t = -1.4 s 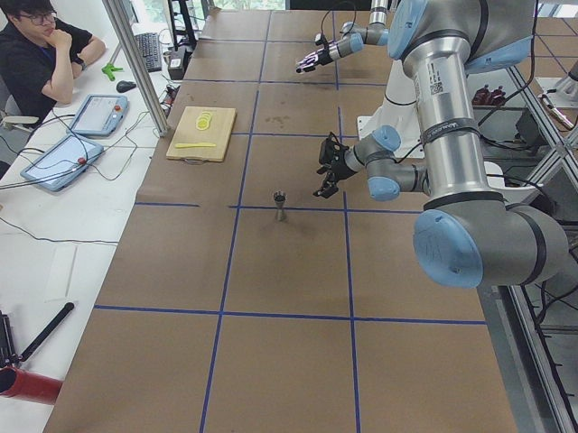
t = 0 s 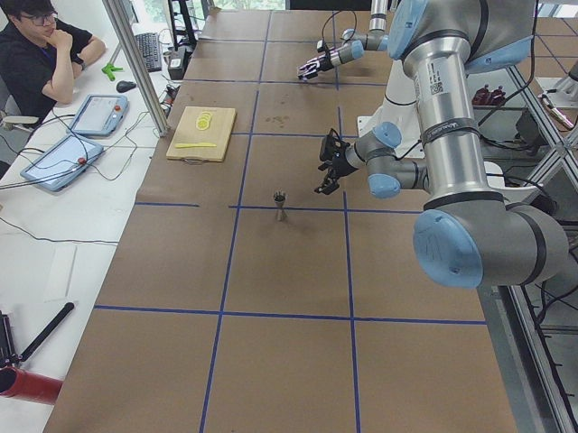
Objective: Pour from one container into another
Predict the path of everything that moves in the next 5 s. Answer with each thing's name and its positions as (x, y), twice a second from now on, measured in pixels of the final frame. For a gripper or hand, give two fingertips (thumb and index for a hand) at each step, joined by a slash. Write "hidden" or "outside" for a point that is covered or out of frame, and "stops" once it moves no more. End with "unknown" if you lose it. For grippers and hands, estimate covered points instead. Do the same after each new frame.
human hand on the left: (47, 39)/(53, 32) (47, 39)/(53, 32) (47, 39)/(53, 32) (47, 39)/(53, 32) (48, 38)/(54, 32) (49, 38)/(54, 32) (49, 38)/(54, 32) (49, 37)/(54, 32) (49, 37)/(54, 31) (53, 37)/(59, 33) (76, 41)/(82, 42)
robot's left gripper: (316, 191)/(320, 171) (316, 190)/(320, 170) (323, 181)/(328, 160) (327, 162)/(333, 142) (312, 153)/(321, 134) (288, 147)/(300, 129) (252, 152)/(267, 135) (212, 200)/(231, 180) (207, 269)/(224, 243) (236, 308)/(248, 278) (239, 310)/(250, 280)
robot's right gripper: (299, 78)/(300, 72) (299, 78)/(301, 70) (302, 77)/(303, 69) (313, 75)/(313, 66) (327, 74)/(325, 65) (322, 61)/(321, 53) (307, 44)/(305, 36) (293, 22)/(289, 14) (296, 11)/(293, 5) stops

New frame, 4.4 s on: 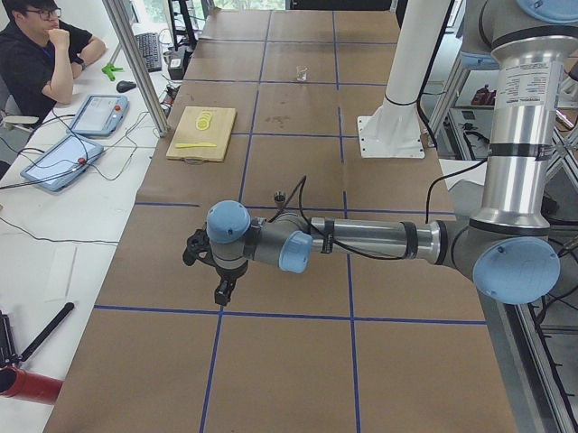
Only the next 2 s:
human hand on the left: (48, 36)/(53, 31) (70, 40)/(76, 40) (92, 44)/(98, 49) (103, 58)/(109, 63) (113, 69)/(118, 74)

